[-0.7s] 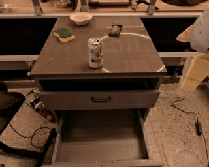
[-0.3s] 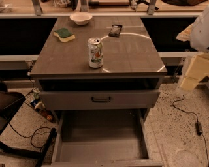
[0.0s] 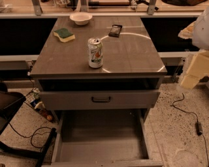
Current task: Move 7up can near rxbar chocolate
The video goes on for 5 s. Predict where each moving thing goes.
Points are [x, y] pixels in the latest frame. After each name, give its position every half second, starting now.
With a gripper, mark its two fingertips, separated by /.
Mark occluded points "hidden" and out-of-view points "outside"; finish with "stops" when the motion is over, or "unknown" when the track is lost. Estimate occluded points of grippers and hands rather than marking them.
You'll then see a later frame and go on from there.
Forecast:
7up can: [95, 53] [95, 53] [95, 53] [95, 53] [95, 53] [95, 53] [95, 53] [95, 53] [95, 53] [91, 54] [87, 56]
robot gripper: [180, 89]/[179, 36] [173, 82]/[180, 33] [161, 67]/[178, 22] [150, 53]/[174, 10] [150, 52]/[174, 9] [131, 56]/[153, 18] [112, 61]/[133, 28] [97, 64]/[117, 37] [87, 65]/[106, 41] [84, 61]/[96, 46] [82, 60]/[91, 49]

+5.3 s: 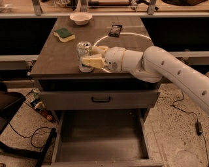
7up can: [85, 57] [86, 55] [93, 46] [107, 32] [119, 19] [125, 14] [130, 17] [131, 19] [132, 23] [130, 27] [129, 28]
robot gripper: [81, 60]/[90, 49] [82, 58]/[91, 47] [89, 49]/[99, 39] [104, 33]/[113, 26] [115, 20]/[124, 14] [121, 15]/[130, 9] [126, 17]/[133, 12] [127, 20]/[135, 14] [128, 24]/[136, 18] [126, 27]/[133, 22] [125, 28]/[132, 23]

